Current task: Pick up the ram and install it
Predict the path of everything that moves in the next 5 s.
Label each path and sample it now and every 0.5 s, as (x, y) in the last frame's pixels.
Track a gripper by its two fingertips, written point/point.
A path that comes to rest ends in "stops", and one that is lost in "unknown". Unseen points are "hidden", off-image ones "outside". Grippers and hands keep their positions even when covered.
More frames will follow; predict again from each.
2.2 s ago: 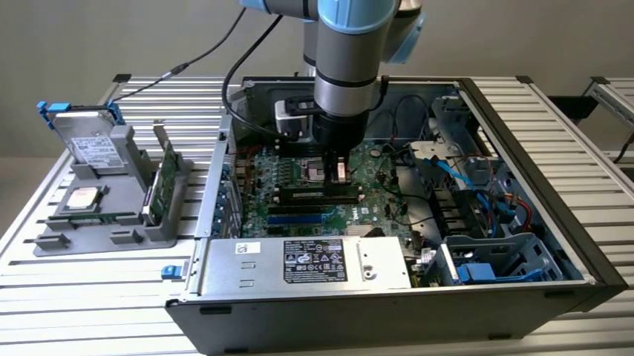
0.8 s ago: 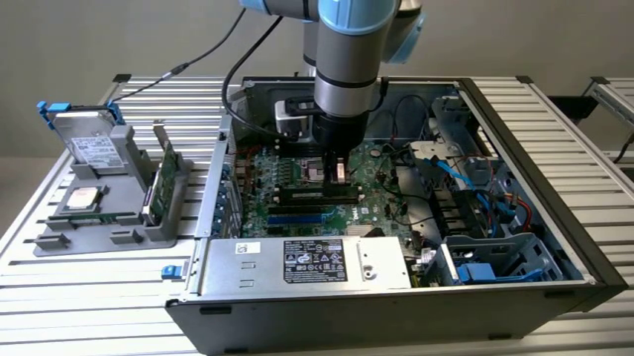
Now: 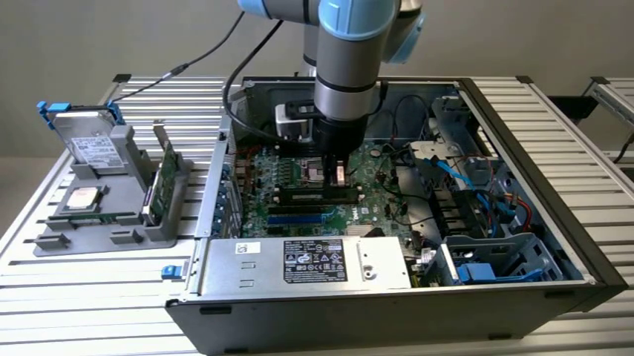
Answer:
gripper: (328, 193)/(329, 195) (328, 194)/(328, 195) (328, 194)/(328, 195) (328, 192)/(329, 197) (327, 188)/(330, 201) (327, 186)/(330, 201) (327, 184)/(330, 200) (327, 180)/(330, 196) (327, 176)/(330, 192) (328, 179)/(330, 190) (329, 184)/(329, 185)

